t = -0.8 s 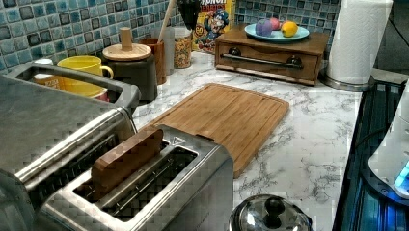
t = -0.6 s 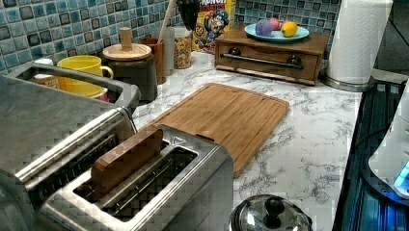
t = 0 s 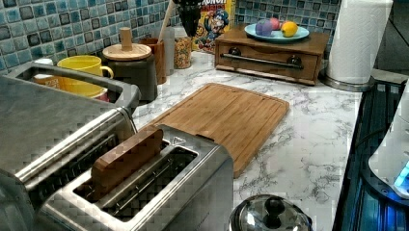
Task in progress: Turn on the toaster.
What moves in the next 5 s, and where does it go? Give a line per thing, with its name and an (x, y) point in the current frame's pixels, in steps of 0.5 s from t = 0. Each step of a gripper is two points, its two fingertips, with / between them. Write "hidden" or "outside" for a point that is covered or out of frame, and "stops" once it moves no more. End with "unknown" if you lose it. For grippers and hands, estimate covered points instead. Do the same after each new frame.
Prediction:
brown toy bread slice: (127, 166) (127, 166) (127, 166) (127, 166) (127, 166) (127, 166) (127, 166) (127, 166) (127, 168) (127, 175) (127, 187)
black robot gripper: (193, 37)/(190, 36) (180, 54)/(179, 52) (188, 81)/(187, 78) (192, 96)/(191, 94) (193, 105)/(192, 102) (193, 114)/(194, 110) (194, 117)/(196, 113) (210, 134)/(212, 130) (214, 141)/(217, 137) (214, 148)/(217, 144) (207, 160)/(210, 156)

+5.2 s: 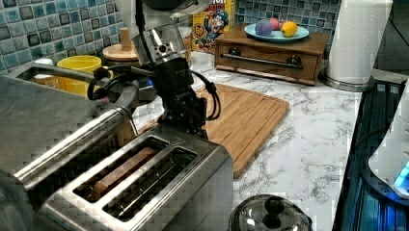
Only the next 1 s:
brown toy bread slice: (127, 193) (122, 165) (121, 164)
black robot gripper: (199, 167)/(203, 163) (171, 170)/(175, 166) (167, 171)/(171, 167)

